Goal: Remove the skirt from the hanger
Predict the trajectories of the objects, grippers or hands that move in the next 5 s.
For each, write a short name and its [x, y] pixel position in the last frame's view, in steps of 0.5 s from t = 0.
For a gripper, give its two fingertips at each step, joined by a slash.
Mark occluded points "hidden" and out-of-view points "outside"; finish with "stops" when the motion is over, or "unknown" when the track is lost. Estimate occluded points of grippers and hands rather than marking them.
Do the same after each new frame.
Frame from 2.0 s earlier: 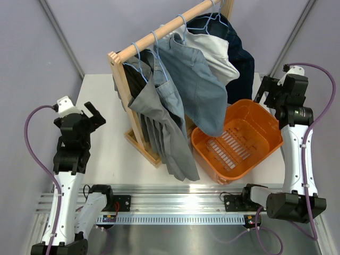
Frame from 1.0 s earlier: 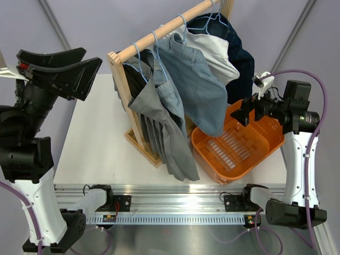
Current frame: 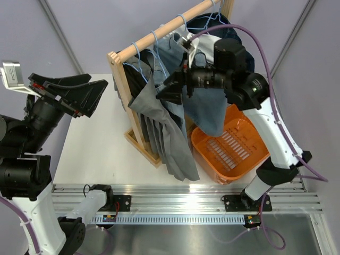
grey pleated skirt: [157, 122] [157, 122] [157, 121] [159, 114] [165, 115] [184, 133] [192, 150] [191, 157] [185, 154] [180, 156] [176, 157]
light blue wire hanger: [137, 72] [137, 72] [137, 71] [142, 70] [154, 71] [169, 103] [176, 130] [171, 140] [161, 136] [165, 133] [154, 127]
robot's left gripper: [89, 74]/[104, 80] [85, 80]/[104, 84] [89, 83]/[108, 86] [93, 89]/[112, 91] [93, 91]/[112, 94] [99, 103]/[118, 105] [122, 134]/[134, 131] [132, 147]/[142, 144] [125, 137]/[125, 137] [115, 135]/[115, 135] [99, 136]/[117, 129]
robot's right gripper: [156, 96]/[164, 83] [139, 76]/[149, 68] [136, 78]/[144, 72] [140, 64]/[140, 64] [155, 71]/[155, 71] [183, 108]/[183, 108] [188, 133]/[188, 133] [175, 139]/[175, 139] [166, 134]/[166, 134] [178, 132]/[178, 132] [169, 124]/[169, 124]

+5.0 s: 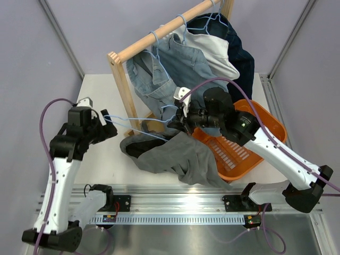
grey pleated skirt: [175, 157] [174, 159] [174, 161] [167, 169] stops
light blue wire hanger: [152, 127] [146, 131] [134, 109] [139, 112] [180, 136] [186, 127] [170, 107] [150, 84] [137, 77] [131, 69] [136, 80]
robot's left gripper: [97, 136]/[115, 129] [75, 128]/[100, 128] [60, 136]/[84, 126] [71, 140]/[92, 130] [76, 135]/[98, 128] [78, 134]/[100, 128] [77, 134]/[99, 127] [79, 131]/[101, 125] stops
robot's right gripper: [168, 124]/[168, 124] [159, 119]/[159, 119] [149, 109]/[149, 109] [150, 112]/[150, 112] [197, 135]/[197, 135] [194, 125]/[194, 125] [181, 102]/[181, 102] [158, 80]/[158, 80] [140, 73]/[140, 73] [132, 67]/[132, 67] [130, 83]/[140, 71]

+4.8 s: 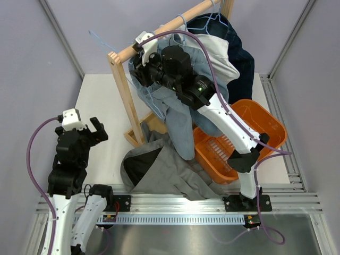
grey pleated skirt: [167, 169] [167, 169] [167, 169] [167, 169] [167, 169] [167, 169] [167, 169] [167, 169] [166, 166] [193, 150] [243, 117]
light blue wire hanger: [133, 74] [143, 92] [142, 86] [146, 87] [146, 89] [144, 87] [143, 86] [149, 88] [147, 86] [148, 87] [145, 86]
robot's left gripper: [80, 130]/[102, 124] [82, 127]/[104, 121] [85, 124]/[106, 119] [85, 122]/[107, 118] [87, 124]/[109, 121] [88, 126]/[110, 123] [90, 127]/[111, 124] [91, 126]/[112, 123] [89, 124]/[111, 122] [87, 118]/[109, 116] [88, 114]/[110, 113]
robot's right gripper: [130, 72]/[134, 68] [144, 94]/[155, 71] [180, 122]/[183, 93] [199, 168]/[189, 144] [180, 181]/[170, 161] [164, 163]/[166, 143] [167, 166]/[169, 152] [168, 170]/[168, 170] [181, 172]/[181, 172] [213, 108]/[213, 108] [267, 50]/[267, 50]

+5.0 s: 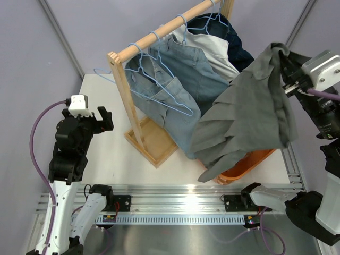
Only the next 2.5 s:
grey pleated skirt: [248, 114] [240, 129] [232, 144] [228, 150] stops
robot's right gripper: [275, 44]/[275, 44] [278, 56]/[278, 56] [235, 107]/[235, 107] [224, 138]/[236, 123] [245, 100]/[269, 97] [261, 85]/[287, 90]

